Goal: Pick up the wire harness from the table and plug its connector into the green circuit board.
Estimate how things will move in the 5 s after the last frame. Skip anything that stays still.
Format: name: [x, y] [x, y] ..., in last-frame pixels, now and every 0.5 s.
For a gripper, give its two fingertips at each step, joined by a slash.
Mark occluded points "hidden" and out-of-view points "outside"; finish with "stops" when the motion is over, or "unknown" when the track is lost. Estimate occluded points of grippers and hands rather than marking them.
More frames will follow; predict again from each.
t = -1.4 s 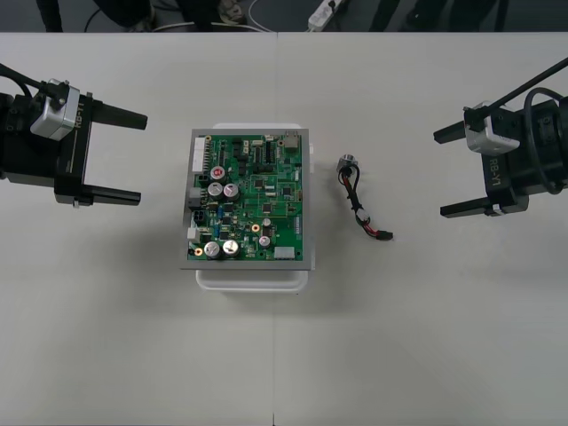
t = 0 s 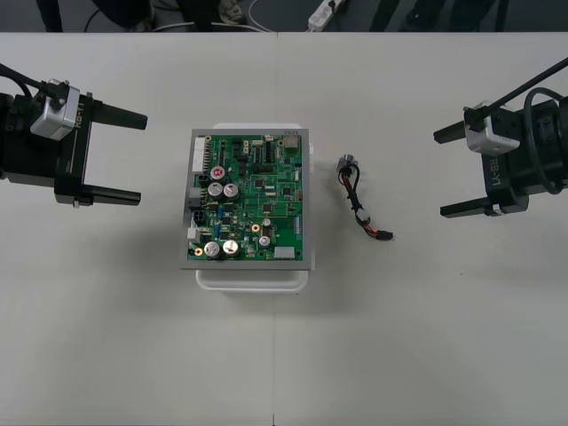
robot's left gripper: [136, 199]/[144, 132] [136, 199]/[144, 132] [136, 199]/[144, 132] [136, 204]/[145, 137] [131, 214]/[147, 148] [143, 194]/[160, 126] [159, 167]/[175, 101] [192, 182]/[218, 116] [211, 176]/[235, 110] [260, 163]/[271, 101] [283, 151]/[290, 87]
robot's right gripper: [441, 204]/[436, 139] [441, 204]/[436, 139] [441, 204]/[436, 139] [441, 205]/[435, 139] [438, 206]/[431, 139] [428, 212]/[426, 148] [421, 218]/[425, 157] [414, 233]/[417, 175] [407, 247]/[410, 191] [406, 248]/[409, 193] [407, 251]/[410, 197]

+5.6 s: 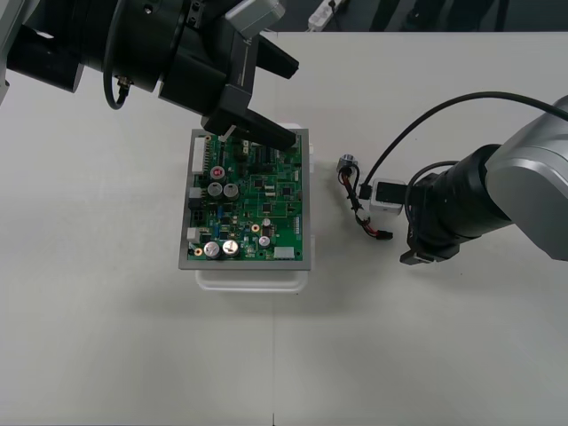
robot's right gripper: [404, 252]/[410, 201] [401, 257]/[403, 205] [395, 257]/[398, 205] [392, 261]/[396, 211] [390, 256]/[395, 207] [386, 258]/[389, 209] [386, 258]/[389, 209] [387, 246]/[389, 218] [388, 234]/[388, 229] stops

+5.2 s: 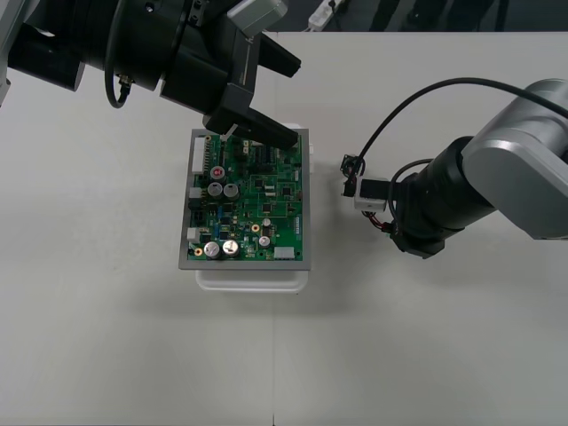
wire harness: [364, 197] [374, 185] [382, 179] [384, 173] [390, 175] [401, 170] [414, 163] [427, 164] [439, 158] [426, 178] [399, 209]
robot's left gripper: [288, 146]/[294, 82] [288, 147]/[294, 82] [287, 154]/[292, 92] [288, 153]/[296, 93] [242, 149]/[259, 93] [192, 130]/[221, 71] [150, 109]/[187, 52] [94, 109]/[145, 41] [48, 158]/[130, 74] [20, 137]/[98, 51] [18, 144]/[99, 53]
robot's right gripper: [394, 230]/[395, 225] [403, 213]/[404, 208] [410, 196]/[410, 191] [424, 211]/[423, 206] [432, 214]/[428, 210] [452, 210]/[446, 209] [463, 201]/[456, 200] [483, 199]/[475, 200] [504, 190]/[493, 192] [493, 200]/[484, 203] [459, 246]/[451, 248]

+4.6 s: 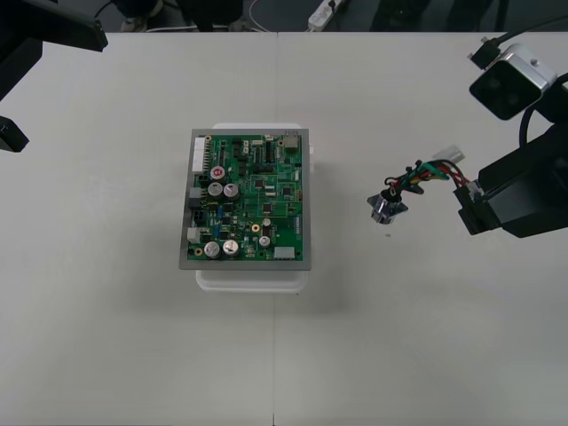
wire harness: [422, 184] [393, 215] [371, 234] [340, 233] [307, 225] [286, 228] [272, 235] [259, 243] [253, 249] [245, 245] [240, 238]
robot's left gripper: [18, 135]/[95, 48] [18, 145]/[99, 54] [18, 145]/[99, 54] [19, 150]/[100, 60] [19, 151]/[100, 60] [18, 151]/[100, 59] [18, 153]/[100, 61] [18, 153]/[101, 61] [17, 152]/[100, 60] [15, 154]/[100, 60] [15, 161]/[102, 65]
robot's right gripper: [481, 216]/[473, 219] [451, 252]/[444, 254] [426, 285]/[420, 287] [391, 254]/[386, 256] [351, 253]/[348, 256] [327, 241]/[324, 245] [316, 252]/[313, 256] [306, 269]/[304, 273] [301, 277]/[299, 281] [287, 270]/[286, 274] [282, 262]/[280, 267]

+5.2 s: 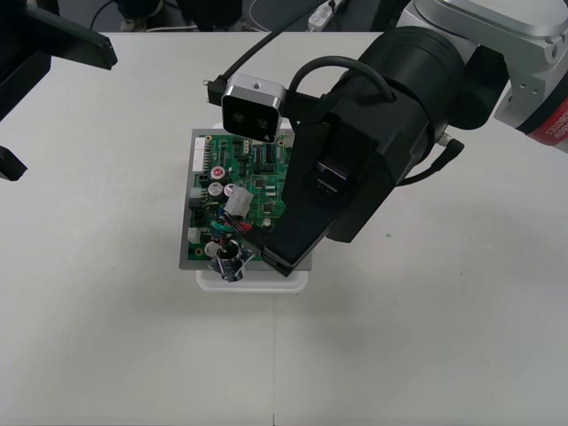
robot's left gripper: [14, 163]/[103, 66] [13, 184]/[110, 81] [35, 210]/[133, 102] [73, 261]/[170, 162] [87, 287]/[189, 181] [102, 302]/[207, 198] [117, 312]/[224, 211] [151, 302]/[250, 198] [161, 302]/[259, 198] [169, 309]/[270, 207] [172, 304]/[270, 203]

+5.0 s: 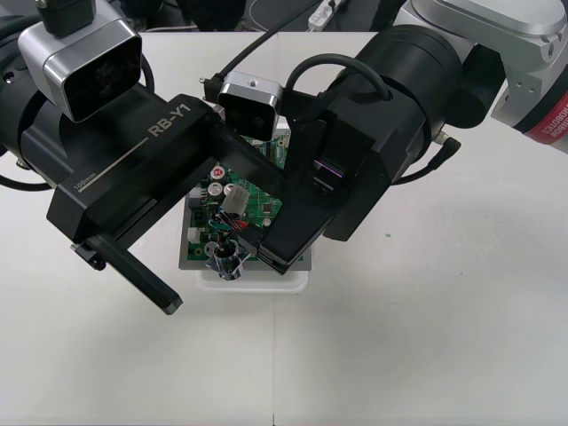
wire harness: [235, 234] [234, 235] [234, 235] [226, 251] [226, 253] [226, 253] [220, 253] [202, 239] [171, 223] [144, 202] [131, 198]
robot's left gripper: [172, 304]/[270, 203] [177, 296]/[271, 197] [181, 290]/[267, 200] [226, 244]/[229, 240] [226, 242]/[227, 240] [226, 242]/[227, 240] [219, 237]/[220, 236] [192, 214]/[193, 212] [156, 201]/[158, 200] [129, 161]/[131, 160] [114, 152]/[115, 151]
robot's right gripper: [276, 257]/[274, 261] [274, 258]/[273, 263] [274, 258]/[273, 263] [274, 259]/[273, 263] [276, 251]/[270, 269] [282, 233]/[267, 278] [281, 223]/[266, 272] [283, 203]/[265, 253] [330, 181]/[305, 232] [377, 166]/[341, 214] [379, 168]/[345, 207]

